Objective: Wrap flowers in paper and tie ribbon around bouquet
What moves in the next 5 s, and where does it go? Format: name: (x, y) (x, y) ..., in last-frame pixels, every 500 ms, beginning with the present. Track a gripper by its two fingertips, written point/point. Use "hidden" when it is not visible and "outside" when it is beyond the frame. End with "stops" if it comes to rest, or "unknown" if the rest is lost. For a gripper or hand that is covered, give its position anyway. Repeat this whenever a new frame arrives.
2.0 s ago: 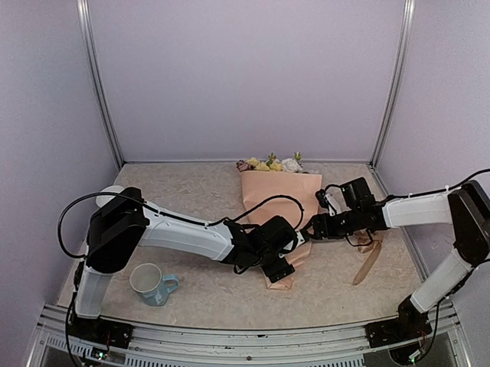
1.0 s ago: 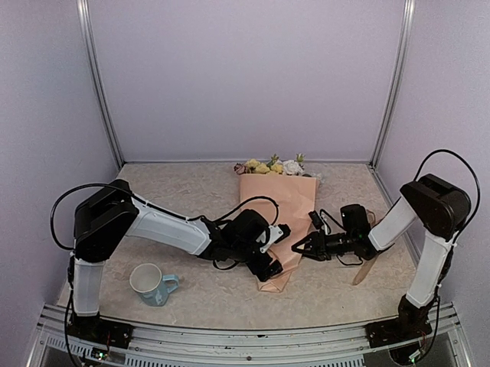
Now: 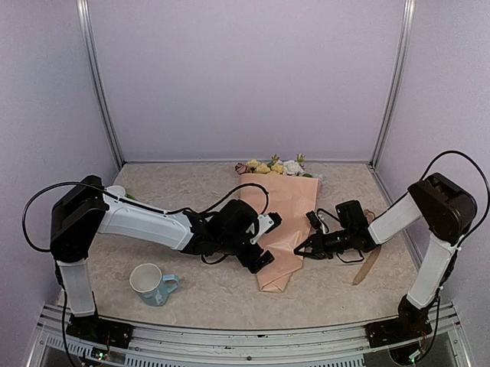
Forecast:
robot's left gripper: (254, 236)/(273, 260) (252, 260)/(265, 289) (261, 241)/(275, 268) (236, 235)/(256, 253) (221, 214)/(244, 226) (224, 206)/(248, 218) (205, 195)/(229, 204) (196, 193)/(221, 201) (267, 213)/(289, 239) (273, 246)/(287, 274) (274, 249)/(289, 277)
robot's right gripper: (296, 251)/(296, 251) (296, 252)/(296, 252) (297, 251)/(297, 251) (297, 251)/(297, 251) (297, 251)/(297, 251) (297, 250)/(297, 250) (297, 250)/(297, 250) (297, 250)/(297, 250) (297, 250)/(297, 250) (298, 249)/(300, 250) (345, 208)/(362, 209)

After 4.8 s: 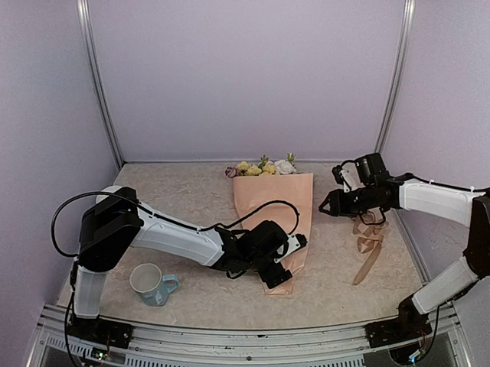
tan satin ribbon: (368, 243) (368, 243) (368, 243) (368, 236) (372, 211) (378, 189) (343, 244) (332, 255) stops
robot's right gripper: (320, 209)/(331, 210) (377, 230)/(394, 234) (378, 239)/(386, 243) (376, 243)/(376, 243) (395, 99)/(396, 99) (373, 134)/(373, 134) (309, 266)/(314, 269) (311, 219)/(335, 223) (299, 227)/(314, 232) (287, 232)/(293, 236) (289, 234)/(289, 234)

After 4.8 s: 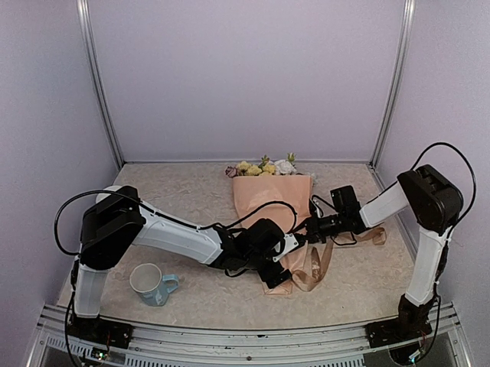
flower bouquet in peach paper: (273, 215) (273, 215) (273, 213) (271, 211) (272, 204) (280, 199) (290, 202) (290, 226) (291, 228) stops
tan satin ribbon: (332, 255) (332, 257) (333, 257) (333, 256) (328, 268) (311, 262) (293, 241) (292, 238) (299, 236) (302, 239) (304, 241)
robot's left gripper: (274, 251)/(289, 277) (286, 246)/(295, 277) (308, 275)/(310, 287) (305, 277)/(307, 289) (285, 298)/(285, 298) (246, 281)/(246, 281) (218, 225)/(218, 225) (224, 188)/(224, 188) (293, 202)/(293, 202) (302, 235)/(303, 235) (302, 237)/(302, 237)
robot's right gripper: (290, 235)/(290, 235) (290, 234)/(290, 234) (291, 230)/(291, 230) (290, 231)/(290, 231) (288, 215)/(288, 215) (297, 209)/(297, 209) (304, 211)/(305, 211) (307, 247)/(307, 247) (307, 250)/(307, 250) (312, 241)/(318, 243) (351, 227)/(369, 230)

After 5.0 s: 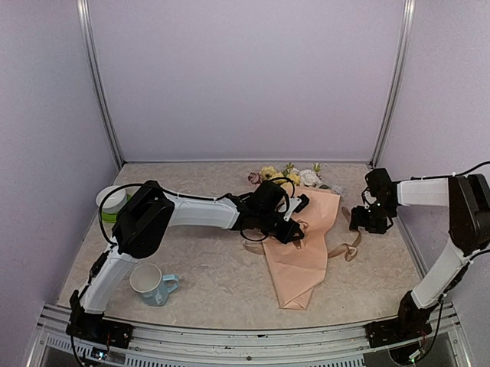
tan satin ribbon: (304, 242) (314, 229) (309, 228) (291, 237) (293, 235) (293, 235) (291, 238) (290, 240) stops
robot's left gripper: (302, 237)/(302, 237) (301, 238)/(301, 239) (299, 238)/(299, 238) (283, 231)/(284, 231) (293, 206)/(293, 206) (301, 198)/(301, 198) (281, 193)/(281, 193) (294, 211)/(294, 211) (292, 219)/(292, 219) (301, 223)/(316, 237) (243, 212)/(258, 231)
robot's right gripper: (351, 227)/(369, 230) (379, 215)/(379, 215) (329, 169)/(329, 169) (293, 214)/(293, 214) (285, 214)/(285, 214) (275, 224)/(277, 224) (277, 226)/(281, 227) (289, 220)/(293, 222) (300, 220)/(306, 222) (303, 226)/(308, 227) (303, 226)/(309, 227)

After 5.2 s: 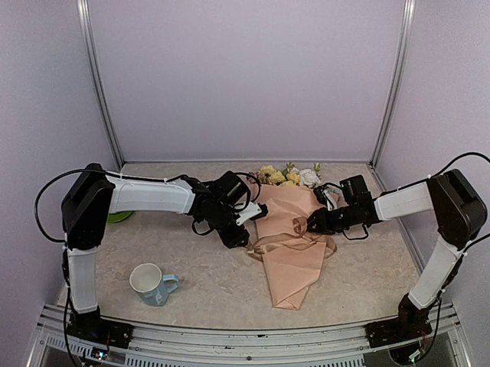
tan satin ribbon: (291, 242) (292, 242) (292, 242) (292, 242) (292, 242) (292, 242) (296, 247) (299, 251) stops
robot's left gripper: (238, 232)/(245, 244) (245, 238)/(252, 252) (252, 246)/(252, 246) (240, 231)/(241, 232) (257, 239)/(263, 248) (261, 251)/(262, 252) (277, 263)/(278, 264) (289, 273)/(291, 292) (254, 188)/(271, 213) (270, 232)/(279, 248) (274, 250)/(281, 268)

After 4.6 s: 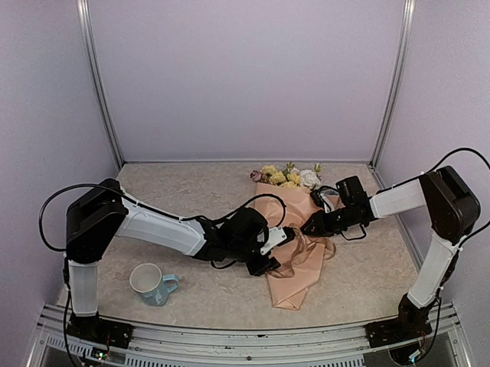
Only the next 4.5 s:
tan satin ribbon: (299, 252) (298, 251) (298, 251) (296, 249) (292, 245) (290, 245) (288, 245) (287, 245) (288, 239) (280, 240)
robot's left gripper: (270, 249)/(278, 265) (277, 251)/(284, 269) (282, 261)/(285, 272) (278, 251)/(278, 251) (266, 216)/(266, 217) (241, 229)/(251, 246) (293, 227)/(301, 251) (286, 238)/(288, 242) (285, 238)/(286, 238) (288, 224)/(288, 224)

